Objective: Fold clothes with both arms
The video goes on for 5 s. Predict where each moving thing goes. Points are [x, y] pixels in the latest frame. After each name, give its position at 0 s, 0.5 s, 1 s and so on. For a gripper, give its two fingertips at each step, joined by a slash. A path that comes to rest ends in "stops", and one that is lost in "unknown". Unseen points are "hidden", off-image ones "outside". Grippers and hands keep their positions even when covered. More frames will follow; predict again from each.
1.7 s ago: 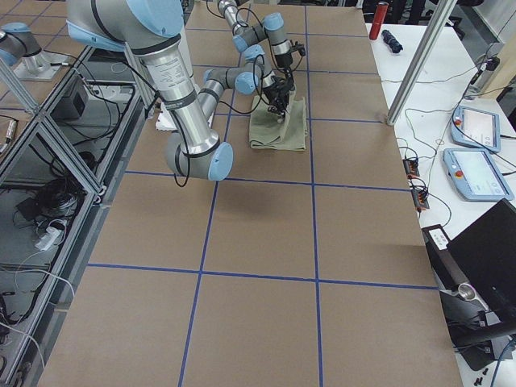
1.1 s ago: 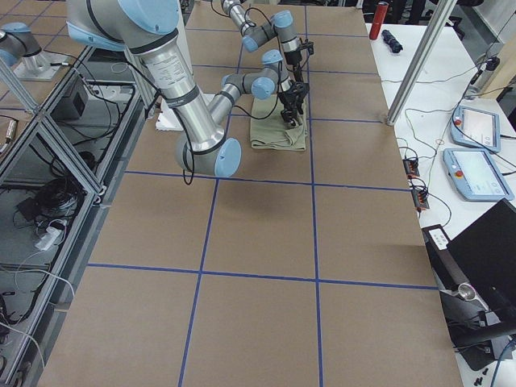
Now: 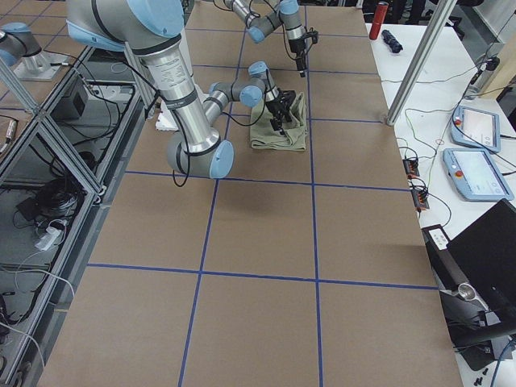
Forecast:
robot's left gripper: [305, 71]/[303, 78] [305, 71]/[303, 78] [304, 71]/[303, 78] [302, 72]/[301, 79] [291, 86]/[290, 94] [290, 93]/[290, 101] [302, 92]/[303, 102] [313, 88]/[316, 98] [309, 58]/[308, 68] [305, 11]/[300, 21] outside
robot's right gripper: [288, 122]/[282, 134] [316, 137]/[309, 148] [331, 141]/[326, 152] [320, 122]/[315, 135] [311, 120]/[308, 134] [312, 122]/[309, 136] [311, 123]/[309, 138] [311, 125]/[308, 139] [315, 128]/[316, 142] [321, 163]/[331, 181] [289, 216]/[293, 241]

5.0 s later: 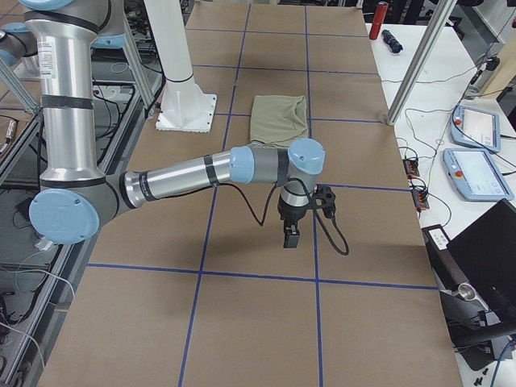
robot's right gripper: [286, 219]/[289, 244] [275, 226]/[277, 253] [272, 229]/[273, 255] [271, 227]/[272, 254] [270, 226]/[272, 252] [265, 231]/[268, 257] stops

